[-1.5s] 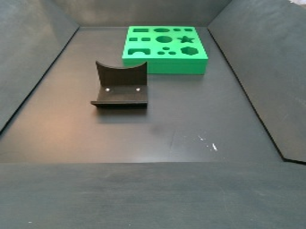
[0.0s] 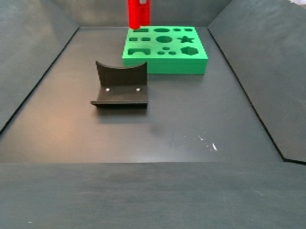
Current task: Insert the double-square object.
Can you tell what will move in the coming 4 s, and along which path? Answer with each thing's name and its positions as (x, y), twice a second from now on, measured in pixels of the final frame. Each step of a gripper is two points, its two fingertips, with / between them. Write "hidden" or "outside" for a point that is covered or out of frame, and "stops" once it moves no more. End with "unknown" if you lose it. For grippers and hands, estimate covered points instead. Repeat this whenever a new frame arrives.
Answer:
red double-square peg: (139, 8) (141, 14) (142, 19) (139, 21) (138, 21) (142, 21) (142, 26) (139, 33) (139, 38)
robot gripper: (143, 3)/(136, 1) (142, 11)/(139, 8) (141, 17)/(141, 14) (138, 19)/(139, 16) (138, 19)/(138, 16) (141, 19)/(142, 16) (141, 23)/(142, 20) (138, 30)/(139, 27) (139, 36)/(139, 33)

